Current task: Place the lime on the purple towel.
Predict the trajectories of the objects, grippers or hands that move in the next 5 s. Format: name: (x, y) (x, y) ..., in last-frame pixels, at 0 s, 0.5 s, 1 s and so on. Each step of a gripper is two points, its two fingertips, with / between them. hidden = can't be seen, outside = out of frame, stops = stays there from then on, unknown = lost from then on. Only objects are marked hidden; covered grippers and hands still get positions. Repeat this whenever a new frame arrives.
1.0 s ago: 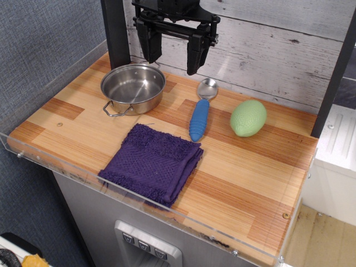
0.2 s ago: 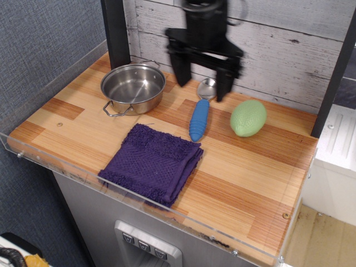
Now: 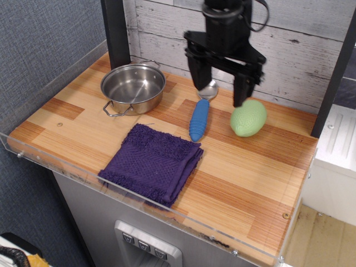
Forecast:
green lime: (249, 118) (248, 118) (247, 117) (253, 117) (253, 104) (168, 117) (164, 136) (162, 143) (161, 150) stops
black robot gripper: (201, 89)/(239, 106) (212, 99)/(250, 115) (224, 110)/(261, 123) (233, 116)/(269, 131) (233, 102)/(269, 120) (153, 118)/(183, 133) (150, 137)/(180, 154) (148, 144)/(177, 161) (146, 152)/(174, 169) (155, 118)/(188, 136) (164, 85)/(202, 104)

